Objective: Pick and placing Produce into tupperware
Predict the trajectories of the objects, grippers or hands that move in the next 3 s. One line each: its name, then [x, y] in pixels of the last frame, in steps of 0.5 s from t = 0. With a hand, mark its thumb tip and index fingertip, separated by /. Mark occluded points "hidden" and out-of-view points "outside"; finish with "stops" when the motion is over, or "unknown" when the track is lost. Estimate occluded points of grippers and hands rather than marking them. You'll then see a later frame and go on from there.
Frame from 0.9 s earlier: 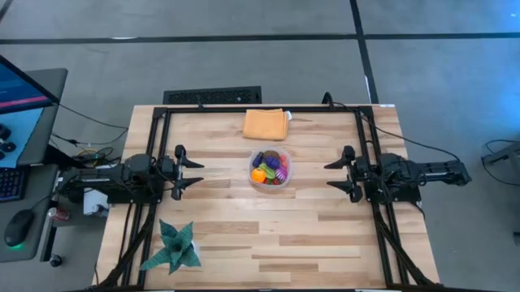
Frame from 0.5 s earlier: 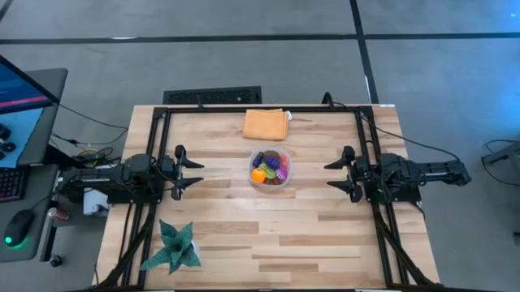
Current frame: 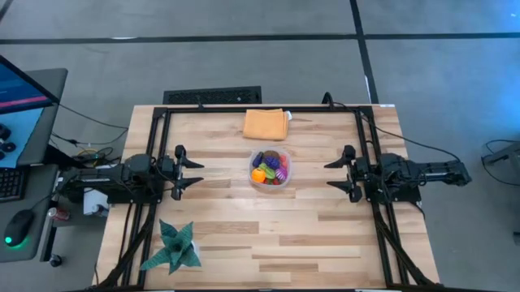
human hand: outside outside outside [2, 235]/[27, 215] [1, 232]/[15, 216] [0, 234]/[6, 221] [0, 234]/[6, 221]

